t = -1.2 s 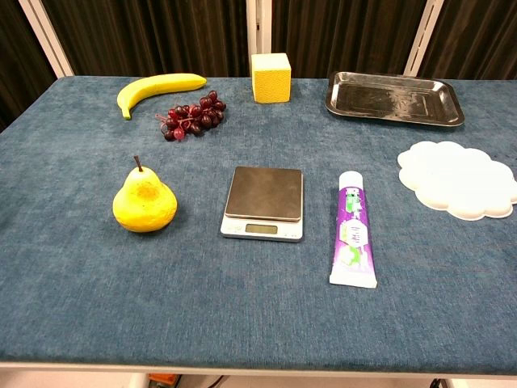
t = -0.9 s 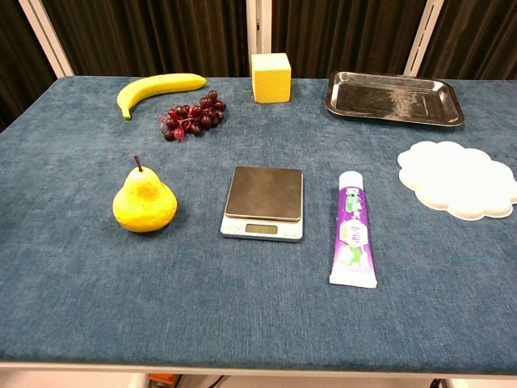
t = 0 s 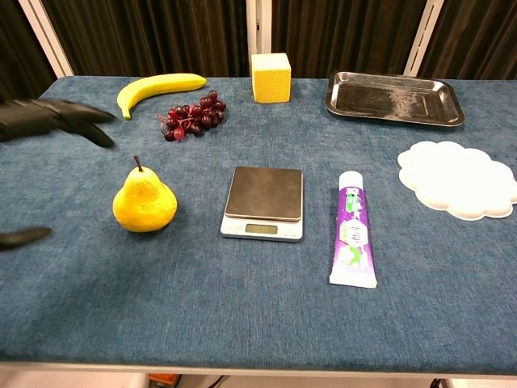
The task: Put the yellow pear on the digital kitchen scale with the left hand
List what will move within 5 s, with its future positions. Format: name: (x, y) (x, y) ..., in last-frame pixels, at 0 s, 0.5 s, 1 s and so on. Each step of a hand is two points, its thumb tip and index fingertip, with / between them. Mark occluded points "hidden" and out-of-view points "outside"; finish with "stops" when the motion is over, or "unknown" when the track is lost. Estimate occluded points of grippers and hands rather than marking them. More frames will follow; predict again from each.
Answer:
left robot hand: (48, 231)/(114, 118) (130, 280)/(199, 196) (159, 289)/(227, 211) (179, 291)/(246, 220) (182, 280)/(245, 213) (187, 270)/(248, 205) (188, 276)/(248, 212) (189, 279)/(248, 215) (187, 278)/(246, 214) (179, 274)/(238, 210) (179, 274)/(236, 211)

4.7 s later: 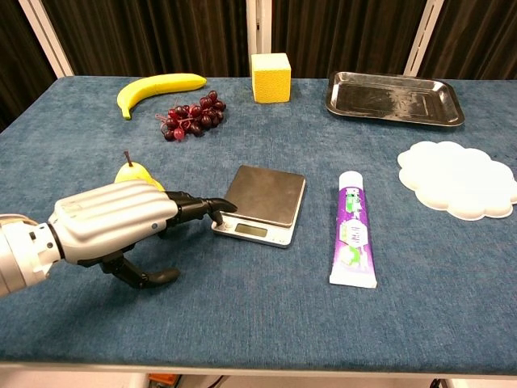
yellow pear: (137, 198) (137, 200) (137, 199) (137, 199) (140, 199) (143, 189) (187, 165) (236, 156) (255, 162) (261, 162) (261, 163)
left robot hand: (178, 273)/(236, 209) (179, 275)/(237, 213) (186, 245)/(242, 168) (129, 190)/(163, 99) (141, 221)/(175, 138) (154, 220)/(177, 165) (205, 194)/(217, 155) (255, 184)/(263, 145) (273, 186)/(281, 138) (275, 186)/(283, 115) (218, 179)/(228, 94)

